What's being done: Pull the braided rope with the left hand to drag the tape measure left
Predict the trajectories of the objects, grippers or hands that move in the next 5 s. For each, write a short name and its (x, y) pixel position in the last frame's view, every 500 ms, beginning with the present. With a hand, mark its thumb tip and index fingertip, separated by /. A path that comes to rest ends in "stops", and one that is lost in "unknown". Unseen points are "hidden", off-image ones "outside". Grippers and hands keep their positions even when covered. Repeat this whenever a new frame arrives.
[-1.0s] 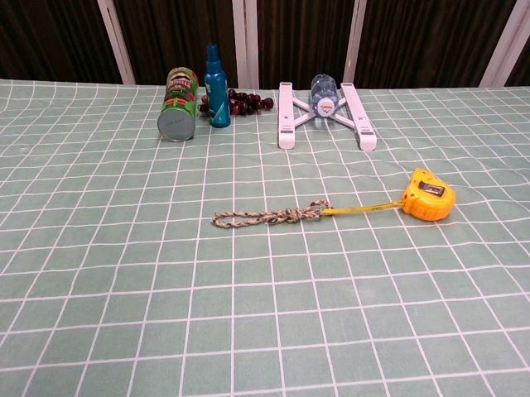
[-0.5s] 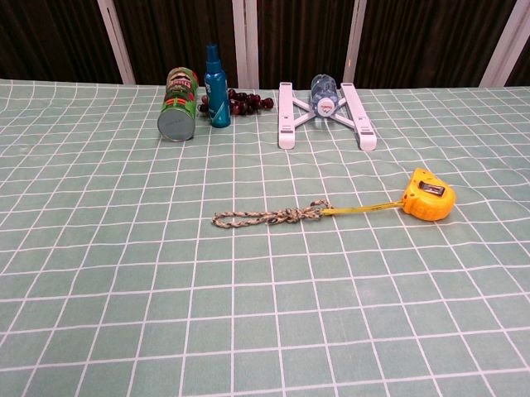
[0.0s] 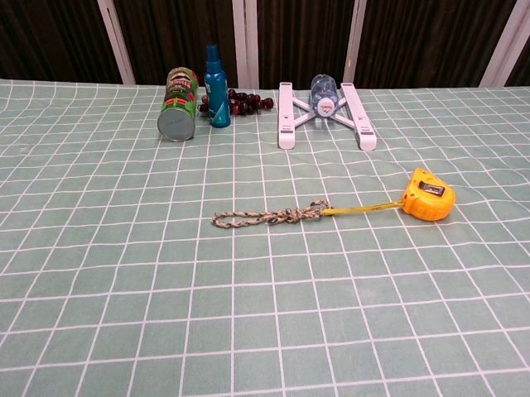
braided rope: (274, 216) (274, 216) (274, 216) (274, 216) (274, 216) (274, 216) (274, 216) (274, 216) (267, 210) (214, 173) (93, 141)
yellow tape measure: (426, 196) (426, 196) (426, 196) (426, 196) (426, 196) (426, 196) (426, 196) (426, 196) (420, 196) (369, 198) (242, 201)
left robot hand: outside (51, 160)/(87, 87) (181, 185)/(198, 145) (216, 203)/(225, 178) (233, 218)/(238, 202) (241, 227)/(244, 216) (241, 228)/(244, 220) (243, 227)/(245, 221) (233, 212)/(235, 208) (176, 165)/(179, 161) (71, 118)/(75, 114)

